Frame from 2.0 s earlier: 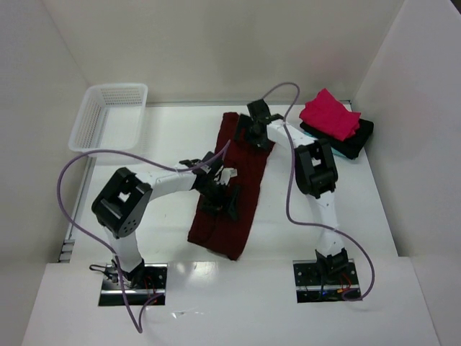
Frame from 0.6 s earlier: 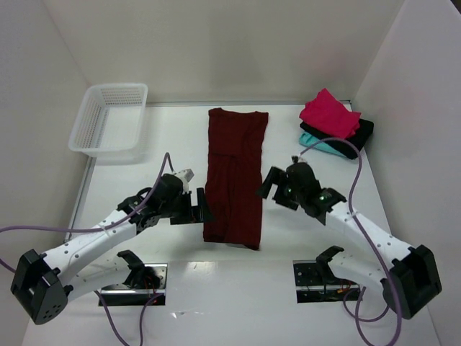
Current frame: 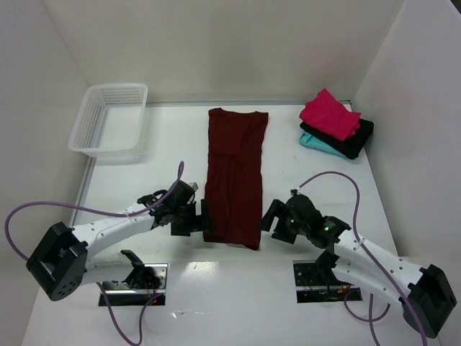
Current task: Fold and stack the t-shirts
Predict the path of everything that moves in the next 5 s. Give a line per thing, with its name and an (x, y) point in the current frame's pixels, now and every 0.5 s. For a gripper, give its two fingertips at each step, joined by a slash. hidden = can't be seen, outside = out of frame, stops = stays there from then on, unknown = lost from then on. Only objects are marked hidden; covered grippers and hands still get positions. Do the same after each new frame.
dark red t-shirt: (235, 177) (235, 177) (235, 177) (235, 177) (235, 173) (234, 164) (233, 156) stops
robot's left gripper: (191, 234)/(212, 231) (196, 235)/(215, 231) (203, 234)/(218, 231) (211, 238)/(213, 238) (205, 240)/(205, 240) (206, 195)/(206, 195) (205, 167)/(205, 167) (207, 161)/(211, 160) (196, 147)/(211, 143) (215, 170)/(217, 170) (216, 159)/(221, 158)
robot's right gripper: (255, 227)/(271, 235) (245, 242)/(259, 246) (249, 242)/(257, 245) (254, 244)/(258, 246) (255, 241)/(255, 241) (258, 198)/(258, 198) (253, 169)/(253, 169) (254, 161)/(261, 164) (253, 142)/(264, 146) (251, 162)/(252, 162) (246, 161)/(249, 161)

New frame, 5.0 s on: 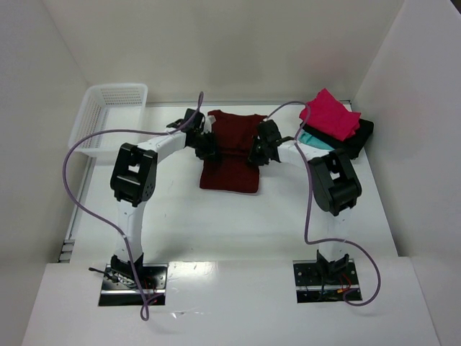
dark red t-shirt: (233, 152) (233, 152) (233, 152) (233, 152) (233, 152) (233, 153) (227, 165) (225, 181) (219, 184) (215, 181) (211, 176)
robot's left gripper: (217, 161)/(221, 160) (210, 149)/(218, 147) (199, 140)/(214, 136) (199, 180)/(213, 177) (198, 184)/(212, 180) (206, 184)/(209, 184) (207, 201)/(207, 201) (208, 212)/(208, 212) (204, 204)/(204, 204) (192, 182)/(192, 182) (189, 165)/(191, 163)
robot's right gripper: (247, 162)/(249, 163) (251, 143)/(255, 144) (255, 136)/(263, 138) (252, 172)/(265, 176) (246, 183)/(258, 187) (248, 190)/(251, 191) (252, 196)/(252, 196) (254, 209)/(254, 209) (252, 188)/(252, 188) (238, 167)/(238, 167) (234, 151)/(235, 152)

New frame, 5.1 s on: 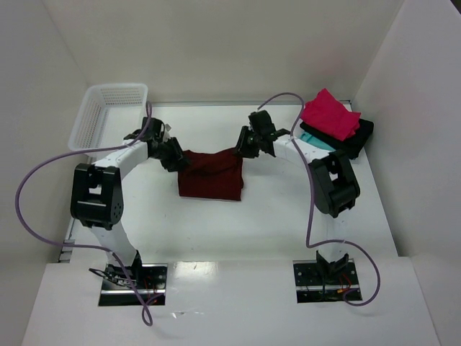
robot's left gripper: (186, 169)/(192, 165) (174, 156)/(188, 147) (191, 181)/(191, 181) (193, 192)/(193, 192) (194, 190)/(194, 190) (190, 164)/(190, 164) (193, 154)/(193, 154) (192, 156)/(192, 156) (190, 155)/(190, 155) (168, 138)/(184, 131) (162, 160)/(179, 153)
robot's right gripper: (233, 153)/(238, 155) (235, 138)/(239, 139) (204, 170)/(204, 170) (195, 166)/(195, 166) (201, 152)/(202, 152) (223, 136)/(225, 137) (235, 154)/(236, 154) (231, 169)/(231, 169) (234, 174)/(235, 174) (226, 156)/(243, 160) (225, 163)/(241, 167)

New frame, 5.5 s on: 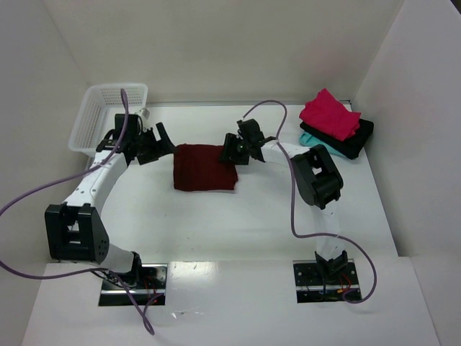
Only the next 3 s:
dark red t-shirt: (206, 168) (205, 167) (253, 127) (296, 100) (318, 111) (331, 109) (328, 112)
robot's left gripper: (159, 157)/(177, 150) (157, 159)/(175, 152) (160, 164)/(178, 157) (162, 168)/(180, 161) (165, 169)/(182, 162) stops
robot's right gripper: (219, 161)/(231, 164) (225, 163)/(225, 163) (266, 106)/(267, 106) (310, 92)/(311, 92) (337, 109)/(339, 109) (354, 106)/(355, 107) (357, 103)/(377, 115)

